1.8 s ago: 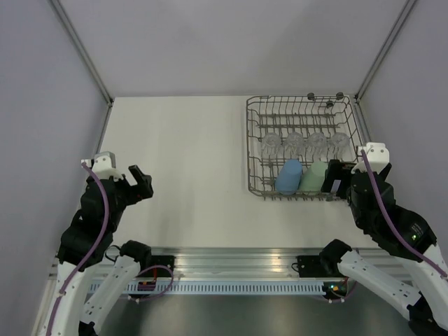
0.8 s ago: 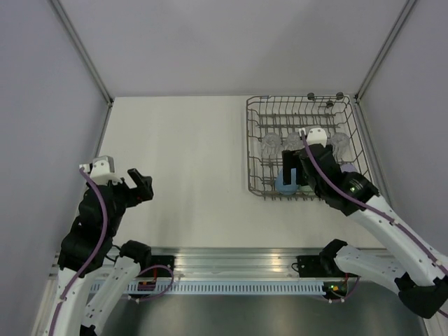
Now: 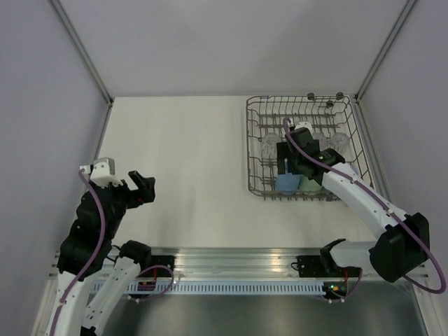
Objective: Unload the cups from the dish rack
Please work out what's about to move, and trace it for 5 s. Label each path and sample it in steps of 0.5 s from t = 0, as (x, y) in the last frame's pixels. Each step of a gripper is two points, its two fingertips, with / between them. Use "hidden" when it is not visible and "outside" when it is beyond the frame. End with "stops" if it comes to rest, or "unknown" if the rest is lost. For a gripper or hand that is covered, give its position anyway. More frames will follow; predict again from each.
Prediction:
blue plastic cup: (289, 177) (289, 177) (288, 176) (286, 159) (270, 149) (255, 148) (252, 149) (246, 161) (241, 157) (205, 139) (165, 121)
robot's left gripper: (128, 183)/(153, 178) (128, 183)/(153, 178) (128, 183)/(153, 179) (130, 183)/(154, 179) (183, 166)/(197, 166) (227, 167)/(224, 175) (231, 168)/(227, 177) (233, 164)/(232, 171) (236, 164)/(236, 164) (206, 109)/(206, 109) (174, 115)/(174, 115)
robot's right gripper: (283, 167)/(306, 166) (283, 171)/(302, 169) (283, 171)/(301, 170) (284, 153)/(303, 152) (275, 144)/(292, 140) (265, 147)/(275, 141) (266, 150)/(274, 142) (261, 161)/(267, 152) (262, 161)/(271, 150) (278, 154)/(300, 150) (281, 158)/(305, 154)

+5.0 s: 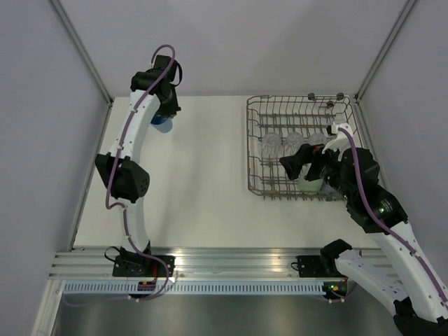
blue plastic cup: (162, 120) (157, 133) (154, 139) stops
green plastic cup: (313, 178) (313, 178) (313, 178) (313, 178) (313, 178) (313, 178) (313, 178) (313, 178) (312, 175) (312, 167) (287, 150)
robot's left gripper: (172, 117)/(172, 117) (166, 132)/(166, 132) (162, 138)/(162, 138) (159, 140)/(167, 138) (153, 131)/(169, 128) (146, 134)/(171, 130) (148, 176)/(173, 176) (151, 180)/(175, 181) (153, 180)/(176, 181) (154, 180)/(177, 181) (182, 169)/(198, 172)
robot's right gripper: (281, 158)/(304, 154) (279, 163)/(302, 157) (278, 164)/(302, 158) (279, 164)/(302, 157) (278, 161)/(302, 156) (295, 158)/(322, 157) (310, 158)/(336, 162) (305, 165)/(329, 168) (307, 168)/(325, 170) (310, 160)/(330, 163) (292, 140)/(310, 140)

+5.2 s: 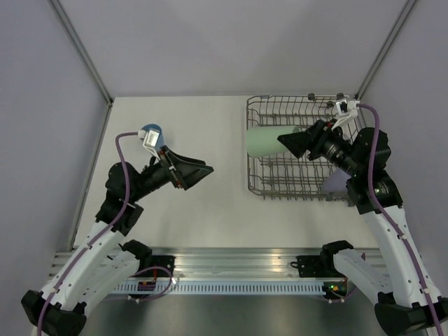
green plastic cup: (272, 141) (263, 143) (261, 150) (245, 138) (221, 115) (191, 125) (179, 136) (178, 140) stops
robot's left gripper: (205, 162)/(212, 167) (237, 156)/(237, 162) (248, 155)/(247, 157) (244, 142)/(244, 142) (228, 114)/(228, 114) (192, 123)/(192, 123) (189, 133)/(189, 133) (189, 139)/(190, 139) (183, 138)/(193, 139) (176, 126)/(194, 127) (166, 150)/(193, 152)
robot's right gripper: (281, 136)/(292, 134) (279, 140)/(283, 134) (276, 148)/(279, 142) (280, 143)/(294, 138) (290, 151)/(310, 147) (290, 157)/(311, 151) (287, 160)/(308, 154) (286, 162)/(306, 154) (286, 162)/(306, 155) (295, 155)/(320, 155) (328, 155)/(357, 163)

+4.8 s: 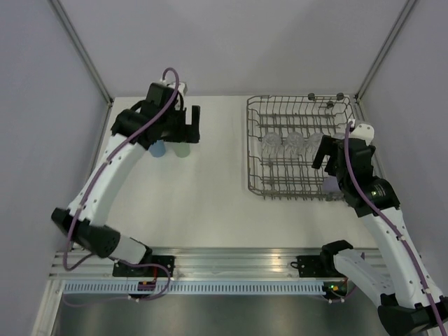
purple plastic cup: (339, 180) (339, 180) (339, 180) (339, 179) (341, 177) (327, 159) (295, 139) (272, 139) (266, 143) (240, 122) (223, 111)
robot's left gripper: (172, 136)/(198, 137) (153, 172)/(178, 174) (159, 181)/(184, 184) (164, 181)/(187, 184) (165, 181)/(188, 185) (167, 181)/(190, 185) (206, 162)/(218, 167) (242, 151)/(244, 156) (255, 150)/(255, 150) (240, 131)/(240, 131) (230, 110)/(230, 110)
robot's right gripper: (319, 155)/(347, 161) (333, 164)/(360, 173) (341, 169)/(364, 182) (336, 168)/(356, 180) (338, 170)/(355, 179) (341, 146)/(359, 155) (306, 135)/(314, 140) (291, 136)/(291, 135) (285, 140)/(285, 139) (292, 138)/(308, 139) (298, 153)/(320, 155)

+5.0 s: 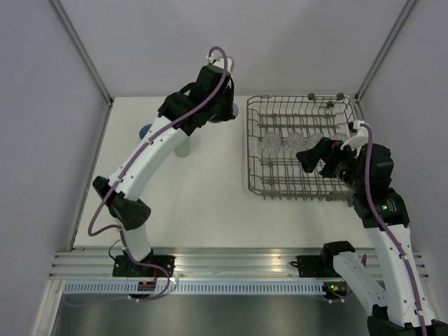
purple plastic cup: (224, 111) (201, 127) (202, 137) (203, 140) stops
robot's left gripper: (230, 110)/(230, 110) (211, 126)/(211, 126) (212, 139)/(212, 139) (214, 141)/(214, 142) (211, 137)/(224, 141) (197, 114)/(222, 118) (146, 160)/(173, 159) (142, 180)/(168, 179) (148, 179)/(173, 178) (152, 179)/(177, 180) (152, 179)/(177, 180)
robot's right gripper: (298, 153)/(320, 155) (299, 156)/(321, 156) (297, 156)/(319, 156) (296, 157)/(318, 157) (296, 157)/(317, 157) (290, 151)/(309, 155) (269, 142)/(292, 144) (260, 137)/(283, 135) (260, 141)/(282, 138) (263, 143)/(280, 140) (265, 138)/(282, 136)

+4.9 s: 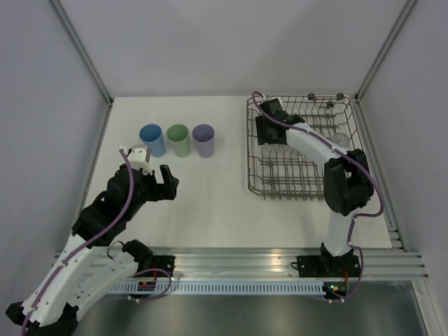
clear tumbler: (271, 142) (265, 130) (249, 140) (237, 149) (229, 153) (195, 156) (160, 159) (146, 169) (144, 179) stops
robot's left gripper: (152, 179)/(177, 180) (161, 178)/(185, 181) (198, 160)/(208, 170) (222, 154)/(223, 160) (230, 160)/(230, 160) (213, 150)/(213, 150) (171, 155)/(171, 155) (157, 169)/(157, 169) (154, 177)/(154, 177) (150, 180)/(157, 178) (137, 173)/(160, 166)
robot's right gripper: (265, 141)/(281, 138) (261, 125)/(279, 124) (247, 141)/(255, 137) (245, 152)/(247, 143) (242, 154)/(244, 144) (251, 151)/(266, 140) (268, 157)/(289, 147) (269, 160)/(291, 149) (269, 161)/(290, 150) (269, 161)/(291, 150) (273, 154)/(298, 147)

